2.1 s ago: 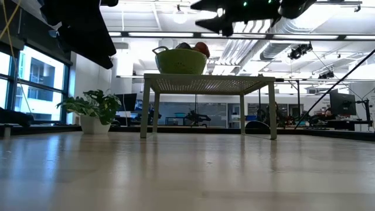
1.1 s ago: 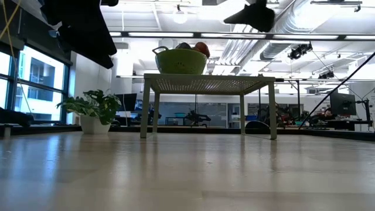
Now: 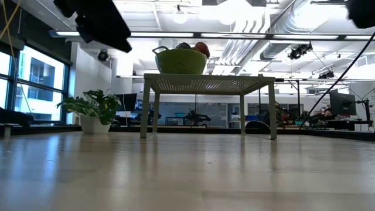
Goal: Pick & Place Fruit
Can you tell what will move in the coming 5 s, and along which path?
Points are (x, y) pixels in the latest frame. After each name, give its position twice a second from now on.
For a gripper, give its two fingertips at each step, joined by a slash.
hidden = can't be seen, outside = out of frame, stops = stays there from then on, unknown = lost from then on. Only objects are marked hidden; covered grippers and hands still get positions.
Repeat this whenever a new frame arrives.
robot's left gripper: (130, 50)/(130, 37) (138, 43)/(137, 29) (145, 35)/(145, 23) (144, 36)/(144, 24) (144, 36)/(144, 24) (146, 34)/(146, 21) (146, 34)/(146, 20) (146, 34)/(146, 20) (145, 34)/(145, 19) (144, 35)/(142, 20) (139, 40)/(136, 27)
robot's right gripper: outside/(355, 15) outside outside outside outside outside outside outside outside outside outside

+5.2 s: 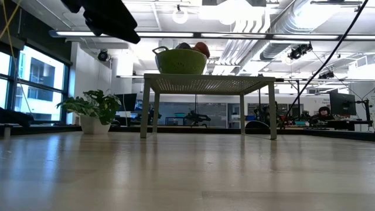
black-handled knife: hidden (352, 83) (312, 66) (265, 42) (242, 22) (234, 13) (236, 17) (240, 29) (239, 35) (240, 46) (240, 63)
robot's left gripper: (138, 41)/(136, 29) (132, 48)/(127, 40) stops
robot's right gripper: outside outside (354, 53)/(366, 64) (290, 32)/(298, 44) (251, 15)/(256, 25) (236, 10)/(240, 18) (230, 9)/(234, 16) (239, 31)/(243, 36) (237, 33)/(240, 36) (238, 48)/(243, 51) (240, 62)/(245, 65)

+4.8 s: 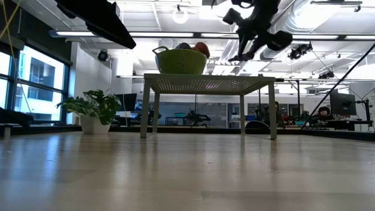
black-handled knife: (241, 57) (238, 71) (242, 73) (244, 74) (248, 74) stops
robot's left gripper: (134, 47)/(128, 38) (134, 47)/(128, 38) (134, 47)/(128, 38) (134, 47)/(128, 38) (134, 47)/(128, 39) (134, 47)/(128, 39) (133, 48)/(127, 40) (133, 48)/(127, 40) (135, 45)/(130, 36) (149, 10)/outside outside
robot's right gripper: (242, 57)/(247, 60) (238, 70)/(244, 73) (239, 75)/(245, 77) (242, 76)/(247, 78) (244, 77)/(249, 79) (242, 77)/(248, 79) (242, 78)/(248, 79) (242, 78)/(249, 80) (242, 71)/(249, 74) (251, 37)/(256, 42) outside/(275, 6)

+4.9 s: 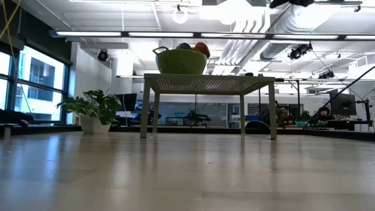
robot's left gripper: outside (139, 12)/outside (138, 42)/(135, 32) (143, 40)/(142, 29) (144, 49)/(142, 36) (135, 56)/(130, 42) (122, 60)/(117, 47) (121, 45)/(114, 30) (108, 45)/(101, 31) (94, 65)/(86, 55) (93, 68)/(86, 58)
robot's right gripper: (268, 2)/(270, 9) (287, 9)/(286, 16) (299, 28)/(296, 36) (312, 16)/(305, 26) (322, 12)/(314, 23) (324, 22)/(315, 32) (323, 30)/(313, 40) (323, 31)/(313, 40) (320, 33)/(311, 42) stops

